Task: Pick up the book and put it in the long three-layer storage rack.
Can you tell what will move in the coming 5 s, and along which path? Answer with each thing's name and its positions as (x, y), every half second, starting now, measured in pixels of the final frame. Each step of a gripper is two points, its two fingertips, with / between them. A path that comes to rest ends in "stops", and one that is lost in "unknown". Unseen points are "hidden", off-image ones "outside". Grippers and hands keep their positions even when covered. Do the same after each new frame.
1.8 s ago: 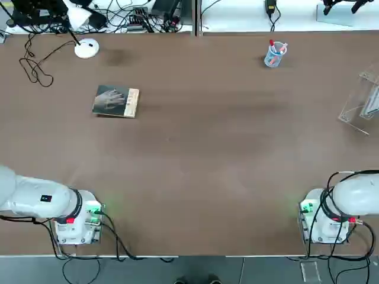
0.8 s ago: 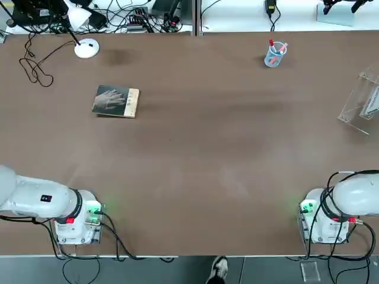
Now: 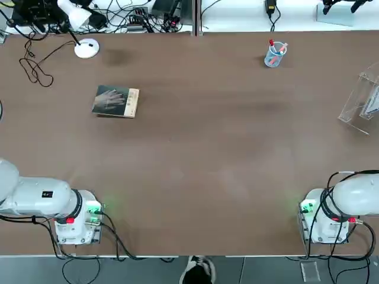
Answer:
left gripper: (44, 33)/(66, 29) (50, 44)/(69, 43) (57, 54)/(72, 52) (65, 63)/(75, 61) (70, 71)/(78, 68) (77, 79)/(83, 75) (83, 86)/(86, 79) (87, 89)/(90, 81) (90, 91)/(92, 82) (92, 93)/(94, 84) (95, 94)/(97, 85)

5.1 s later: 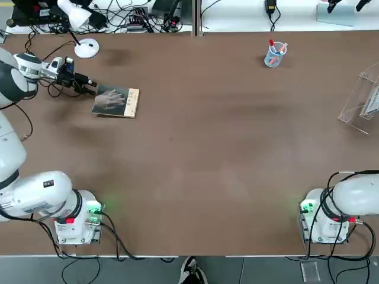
dark book with cream stripe: (116, 102) (116, 102) (116, 102) (116, 102) (116, 102) (117, 102) (117, 102) (118, 102) (118, 101) (118, 95) (126, 83)
left gripper: (95, 94)/(97, 85) (98, 94)/(99, 85) (99, 94)/(101, 85) (101, 94)/(103, 85) (103, 94)/(106, 85) (104, 93)/(107, 87) (106, 92)/(108, 88) (107, 92)/(110, 90) (107, 92)/(110, 89) (106, 84)/(109, 82) (113, 70)/(116, 68)
right gripper: (329, 13)/(358, 11) (330, 13)/(359, 11) (330, 13)/(359, 12) (331, 14)/(360, 12) (331, 15)/(360, 14) (331, 18)/(359, 16) (329, 19)/(356, 18) (327, 20)/(355, 20) (325, 20)/(352, 20) (324, 21)/(351, 22) (324, 22)/(351, 24)

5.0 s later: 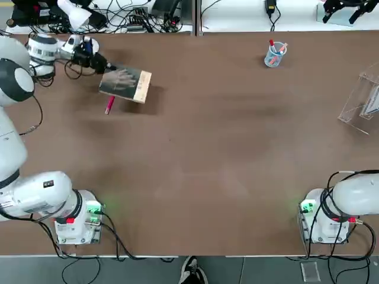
dark book with cream stripe: (126, 83) (144, 66) (155, 60) (175, 52) (202, 49) (218, 45) (224, 44) (231, 43) (236, 43) stops
left gripper: (113, 70)/(116, 68) (130, 54)/(134, 51) (140, 47)/(144, 45) (159, 41)/(162, 39) (183, 40)/(187, 37) (197, 38)/(200, 36) (202, 38)/(206, 35) (208, 38)/(212, 35) (213, 37)/(216, 34) stops
right gripper: (324, 22)/(351, 24) (326, 23)/(352, 24) (326, 23)/(352, 24) (325, 25)/(351, 25) (322, 26)/(348, 26) (322, 26)/(348, 26) (313, 26)/(337, 29) (304, 26)/(326, 31) (297, 25)/(316, 33) (296, 20)/(309, 34) (293, 18)/(298, 37)

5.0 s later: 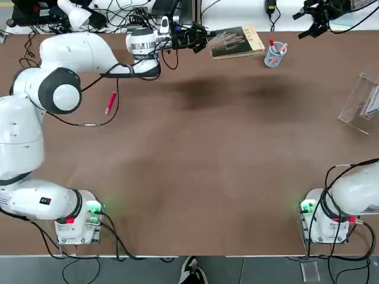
right gripper: (293, 18)/(298, 37) (291, 14)/(291, 35) (295, 15)/(291, 37) (289, 19)/(284, 41) (282, 23)/(276, 45) (272, 28)/(269, 49) (262, 33)/(261, 54) (254, 36)/(253, 58) (249, 37)/(248, 58) stops

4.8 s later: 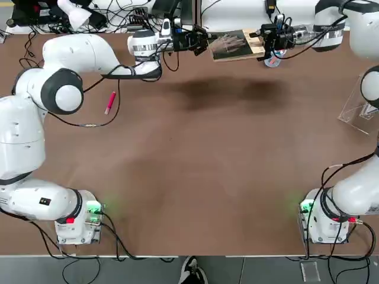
dark book with cream stripe: (236, 46) (234, 46) (233, 46) (232, 46) (246, 44) (262, 43) (285, 43) (309, 44) (330, 50) (352, 57) (368, 63)
left gripper: (214, 40)/(217, 37) (213, 40)/(217, 37) (213, 41)/(216, 36) (212, 41)/(216, 35) (214, 43)/(216, 32) (213, 45)/(215, 29) (203, 45)/(210, 26) (184, 38)/(196, 22) (162, 31)/(175, 18) (140, 25)/(153, 14) (120, 21)/(133, 14)
right gripper: (249, 35)/(249, 58) (248, 39)/(248, 57) (246, 43)/(246, 55) (245, 47)/(245, 54) (261, 42)/(262, 50) (278, 38)/(280, 46) (300, 33)/(302, 42) (322, 31)/(325, 38) (343, 36)/(346, 43) (365, 41)/(367, 48) outside

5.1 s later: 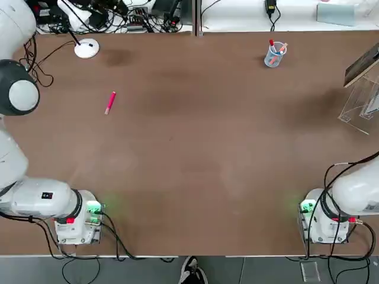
dark book with cream stripe: (370, 63) (377, 70) (378, 72) (378, 75) (378, 78) (377, 80) (377, 81) stops
left gripper: (116, 21)/(129, 15) (98, 22)/(113, 17) (83, 22)/(102, 17) (67, 26)/(81, 21) (65, 29)/(85, 23) (61, 30)/(84, 25) (57, 31)/(79, 28) stops

